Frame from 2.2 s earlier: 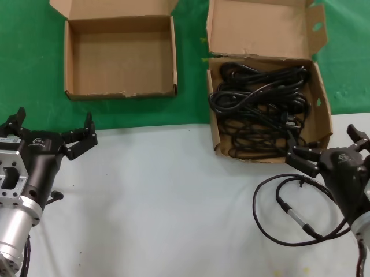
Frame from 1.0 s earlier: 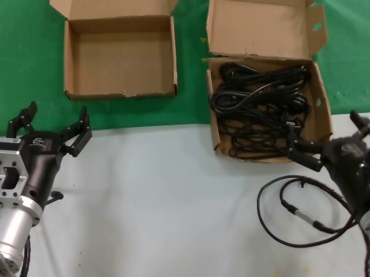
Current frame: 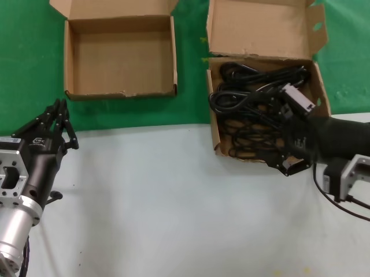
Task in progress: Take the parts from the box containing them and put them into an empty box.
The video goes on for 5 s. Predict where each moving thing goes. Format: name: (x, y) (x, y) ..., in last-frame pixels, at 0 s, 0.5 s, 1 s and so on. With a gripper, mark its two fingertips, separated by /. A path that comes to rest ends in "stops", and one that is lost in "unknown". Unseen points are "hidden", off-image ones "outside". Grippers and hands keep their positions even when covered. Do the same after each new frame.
bundled black power cable: (257, 96) (257, 96) (257, 96) (256, 94) (257, 81) (221, 44) (163, 30) (127, 39) (104, 72) (96, 88) (96, 89)
right gripper: (256, 154)/(260, 96) (243, 138)/(247, 89) (230, 122)/(234, 83) (227, 107)/(229, 90) (226, 90)/(227, 82) (189, 54)/(190, 45) (135, 40)/(136, 32) (105, 49)/(105, 38) (122, 50)/(116, 23) (162, 32)/(166, 6) (223, 19)/(249, 0)

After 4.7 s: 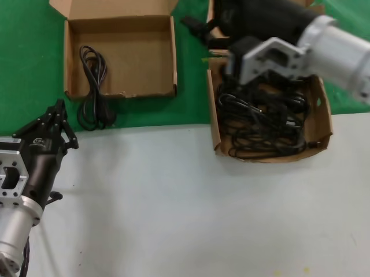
left gripper: (59, 100)/(63, 100) (59, 100)/(63, 100) (56, 100)/(64, 100) (46, 101)/(71, 103) (31, 106)/(81, 109) (21, 112)/(85, 115) (16, 115)/(82, 119) stops
right gripper: (182, 20)/(194, 0) (251, 18)/(286, 0) (257, 24)/(305, 0) (260, 38)/(319, 0) (265, 57)/(328, 5) (273, 80)/(336, 33) (282, 105)/(344, 77) (287, 123)/(349, 115) (287, 124)/(349, 116) stops

